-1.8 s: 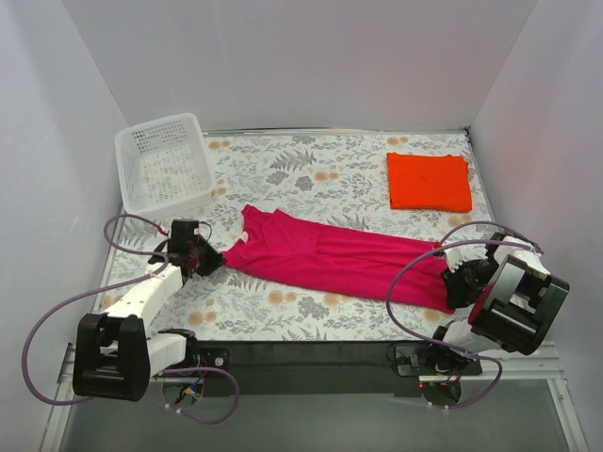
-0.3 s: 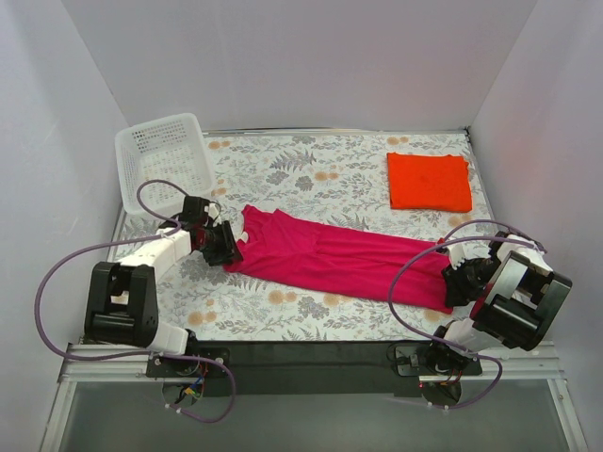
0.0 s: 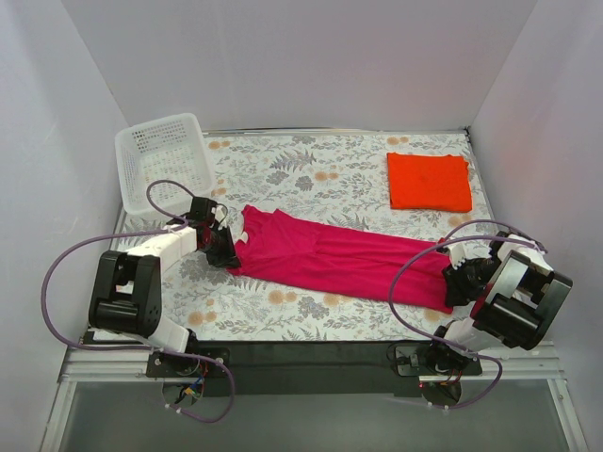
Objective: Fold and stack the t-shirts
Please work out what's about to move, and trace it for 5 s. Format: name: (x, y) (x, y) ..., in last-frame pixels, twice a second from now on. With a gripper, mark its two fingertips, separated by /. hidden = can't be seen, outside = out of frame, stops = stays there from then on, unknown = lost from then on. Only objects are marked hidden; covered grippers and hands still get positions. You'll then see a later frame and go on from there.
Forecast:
magenta t-shirt: (337, 258) (339, 257) (339, 257) (339, 258) (339, 258) (340, 258) (341, 256) (343, 254) (345, 253) stops
robot's left gripper: (237, 266)/(241, 264) (230, 243)/(233, 242) (232, 243)/(236, 242) (212, 229)/(236, 223) (237, 227)/(253, 221) (243, 224)/(253, 220) (247, 223)/(250, 222) (247, 219)/(250, 218) (237, 200)/(250, 195) (233, 268)/(244, 252) (242, 258)/(244, 254)
robot's right gripper: (446, 305)/(450, 300) (452, 303)/(453, 302) (453, 304)/(454, 303) (453, 292)/(460, 287) (449, 259)/(456, 257) (438, 251)/(444, 251) (445, 245)/(446, 245) (453, 239)/(455, 239) (459, 235)/(472, 233) (442, 241)/(453, 236) (439, 240)/(450, 235)

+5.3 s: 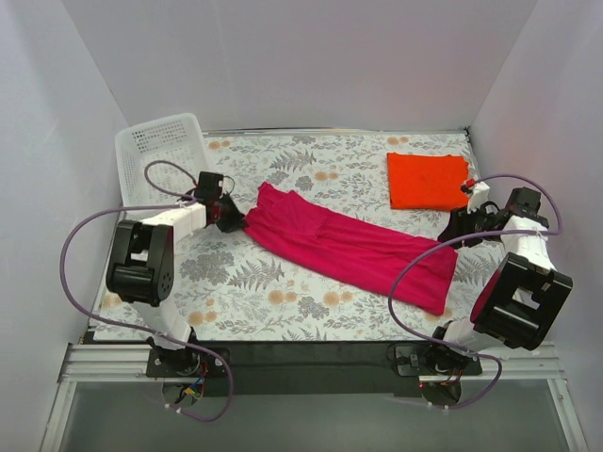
magenta t-shirt: (349, 246) (344, 234) (335, 225) (335, 225) (335, 225) (335, 225) (335, 225) (335, 225) (325, 232) (314, 238) (314, 238)
robot's left gripper: (245, 226)/(247, 224) (251, 188)/(254, 186) (246, 160)/(258, 156) (268, 205)/(285, 198) (321, 281)/(335, 269) (351, 294)/(355, 291) (313, 289)/(320, 283) (344, 283)/(354, 275) (327, 288)/(328, 286) (287, 288)/(295, 280) (262, 250)/(286, 239)
robot's right gripper: (439, 238)/(450, 233) (433, 237)/(444, 232) (410, 241)/(419, 233) (405, 251)/(413, 241) (407, 248)/(415, 240) (411, 245)/(421, 237) (412, 245)/(421, 237) (411, 245)/(421, 237) (411, 245)/(420, 236) (393, 255)/(399, 243) (368, 284)/(365, 263)

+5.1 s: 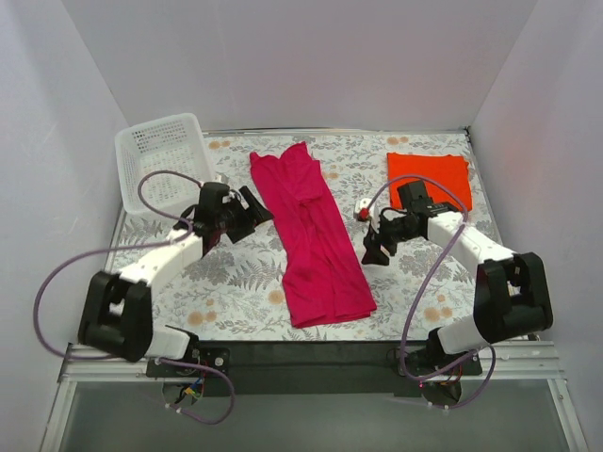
robot's left gripper: (254, 229)/(272, 216) (256, 207)/(270, 195) (252, 227)/(267, 216) (252, 229)/(266, 217) (253, 233)/(267, 222) (262, 244)/(276, 234) (286, 259)/(302, 267) (297, 300)/(298, 327) (299, 306)/(299, 330) (305, 311)/(305, 319) (299, 303)/(299, 318)
robot's right gripper: (361, 261)/(364, 244) (329, 190)/(343, 187) (316, 171)/(327, 173) (312, 177)/(315, 178) (329, 176)/(329, 177) (341, 172)/(346, 175) (360, 204)/(367, 193) (362, 312)/(353, 286) (362, 320)/(354, 296) (362, 327)/(353, 305) (359, 314)/(357, 310)

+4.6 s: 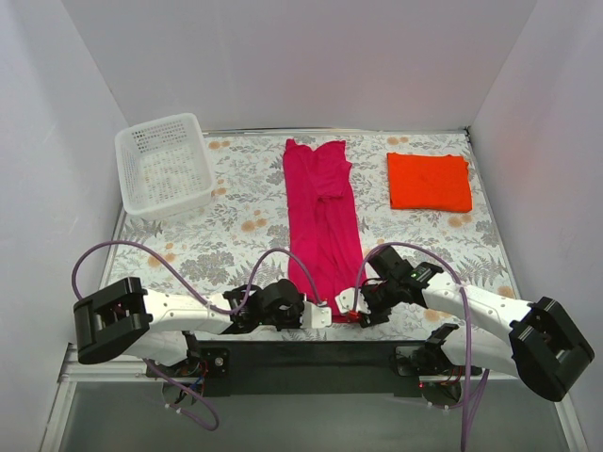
magenta t-shirt: (324, 233) (324, 233) (323, 227) (322, 221) (321, 215) (321, 203) (320, 196) stops
robot's left gripper: (303, 310)/(303, 316) (295, 304)/(295, 321) (300, 311)/(300, 316) (295, 312)/(295, 315) (297, 267)/(297, 270) (300, 207)/(301, 210) (299, 197)/(300, 200) (289, 173)/(301, 189) (280, 207)/(297, 219) (279, 242)/(292, 262) (287, 232)/(297, 253)
robot's right gripper: (361, 323)/(354, 307) (358, 313)/(357, 310) (358, 312)/(358, 311) (355, 300)/(355, 298) (355, 264)/(355, 263) (347, 212)/(347, 211) (340, 197)/(341, 196) (340, 192)/(349, 182) (351, 253)/(351, 232) stops

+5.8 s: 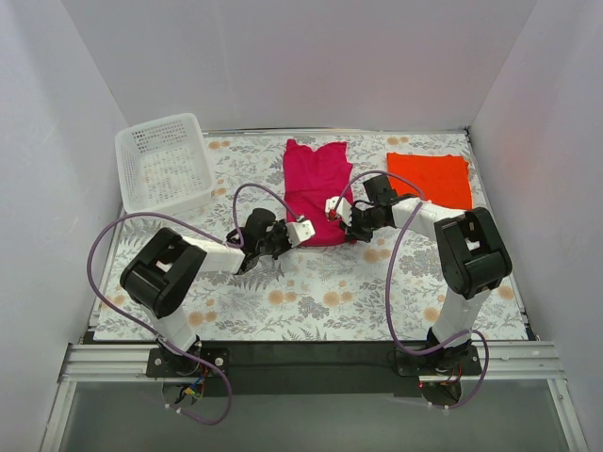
magenta t-shirt: (319, 195) (319, 222) (321, 246) (319, 244) (318, 237) stops
robot's left gripper: (292, 238)/(293, 241) (295, 261)/(296, 265) (293, 246)/(294, 249) (279, 227)/(281, 230) (281, 219)/(283, 222) (263, 191)/(283, 202) (277, 208)/(293, 211) (285, 225)/(296, 222) (276, 212)/(291, 210) (296, 241)/(307, 240) (294, 257)/(305, 255)
robot's right gripper: (346, 239)/(346, 238) (361, 258)/(361, 257) (355, 235)/(355, 234) (341, 215)/(341, 214) (339, 211)/(339, 210) (340, 190)/(349, 182) (334, 218)/(336, 214) (332, 244)/(333, 243) (340, 243)/(341, 241) (327, 210)/(327, 210) (331, 208)/(331, 208)

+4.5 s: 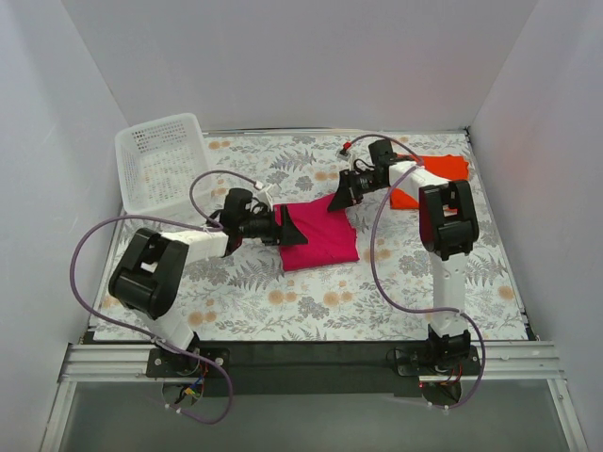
magenta t-shirt: (318, 233) (318, 234) (317, 233) (316, 233) (313, 232) (312, 232) (312, 232) (310, 231) (309, 231) (310, 228) (322, 216)
robot's left gripper: (296, 241)/(307, 240) (294, 257)/(305, 255) (293, 225)/(306, 225) (286, 213)/(299, 208) (283, 210)/(295, 205) (240, 154)/(269, 159) (211, 218)/(243, 221) (208, 223)/(240, 224) stops
robot's right gripper: (327, 210)/(327, 210) (331, 208)/(331, 208) (340, 198)/(342, 197) (339, 247)/(340, 246) (346, 250)/(347, 249) (360, 215)/(370, 200) (343, 225)/(361, 215) (326, 231)/(346, 226) (329, 224)/(336, 223) (333, 223)/(333, 223) (343, 200)/(344, 200)

